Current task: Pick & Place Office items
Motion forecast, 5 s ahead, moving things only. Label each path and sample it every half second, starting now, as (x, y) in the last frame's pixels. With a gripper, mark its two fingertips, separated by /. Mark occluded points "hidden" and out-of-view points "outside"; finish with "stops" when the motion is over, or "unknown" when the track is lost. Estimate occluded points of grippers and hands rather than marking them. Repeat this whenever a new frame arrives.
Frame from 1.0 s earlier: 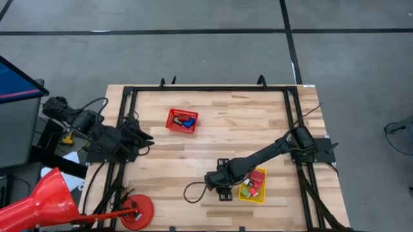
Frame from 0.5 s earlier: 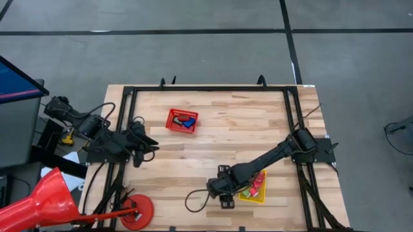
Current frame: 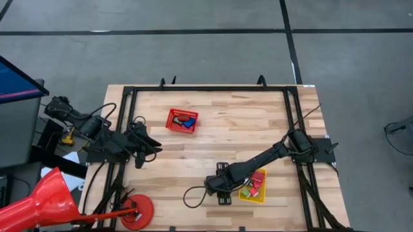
dark gray rectangular eraser: hidden hidden (197, 160) (187, 141) (177, 121) (176, 125) stops
robot's left gripper: (162, 146)/(162, 149) (163, 146)/(163, 150) (161, 145)/(162, 149) (161, 143)/(161, 147) (161, 142)/(162, 146) (161, 141)/(162, 145) (163, 136)/(164, 139) (172, 134)/(172, 137) (162, 131)/(162, 134) (164, 131)/(164, 134) (165, 134)/(166, 137)
robot's right gripper: (220, 192)/(219, 181) (217, 189)/(218, 182) (193, 156)/(196, 150) (183, 124)/(186, 120) (176, 117)/(179, 113) (174, 119)/(177, 115) (176, 105)/(181, 99) (183, 97)/(188, 89) (188, 100)/(194, 90) (218, 100)/(223, 91) (237, 120)/(240, 111)

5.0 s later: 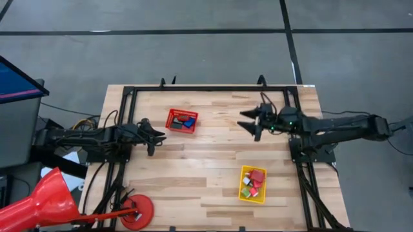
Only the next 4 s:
robot's right gripper: (237, 120)/(240, 111) (252, 140)/(251, 131) (259, 142)/(258, 131) stops

